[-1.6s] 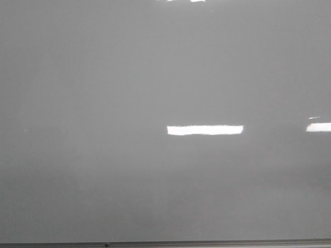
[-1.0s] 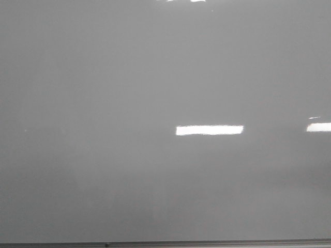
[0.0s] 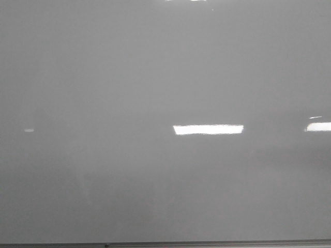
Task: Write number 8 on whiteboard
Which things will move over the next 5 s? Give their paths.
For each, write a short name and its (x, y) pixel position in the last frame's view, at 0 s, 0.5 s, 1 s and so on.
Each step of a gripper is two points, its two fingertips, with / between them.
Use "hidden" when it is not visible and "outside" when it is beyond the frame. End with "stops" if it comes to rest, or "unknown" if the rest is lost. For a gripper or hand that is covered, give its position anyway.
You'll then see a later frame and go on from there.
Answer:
black whiteboard marker with taped red piece: hidden hidden hidden hidden hidden hidden hidden hidden (25, 90) (97, 82) (96, 86)
robot's left gripper: outside outside outside outside outside outside outside outside (22, 168)/(26, 175) (127, 189)/(131, 212) (132, 183)/(136, 205)
robot's right gripper: outside outside outside outside outside outside outside outside outside (224, 25)/(231, 36) (40, 45)/(97, 48)

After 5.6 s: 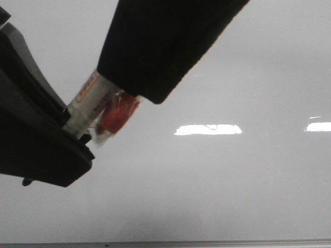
black whiteboard marker with taped red piece: (94, 91) (193, 97) (232, 78) (215, 77) (197, 75) (178, 74) (161, 120) (130, 99) (163, 64) (161, 39) (113, 26)
robot's left gripper: (128, 193)/(132, 217) (114, 105)/(150, 171) outside outside outside outside outside outside outside outside outside
robot's right gripper: (74, 73)/(95, 71) (198, 82)/(205, 81) (246, 61)/(255, 63) (162, 20)/(171, 25) (143, 58)/(151, 61) (190, 63)/(197, 66) (161, 118)/(170, 119) (130, 94)/(140, 97) (179, 49)/(187, 54) (174, 23)/(182, 28) outside

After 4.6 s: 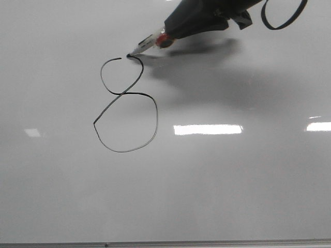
black whiteboard marker with taped red piece: (158, 36) (103, 23) (47, 10) (3, 0) (7, 0) (10, 0) hidden hidden hidden hidden hidden
robot's left gripper: outside outside outside (15, 25)/(18, 36) (6, 48)/(4, 56) (2, 54)/(1, 61) (48, 118)/(55, 124) outside outside outside outside
robot's right gripper: (165, 23)/(174, 28) outside outside outside outside outside outside outside outside outside outside

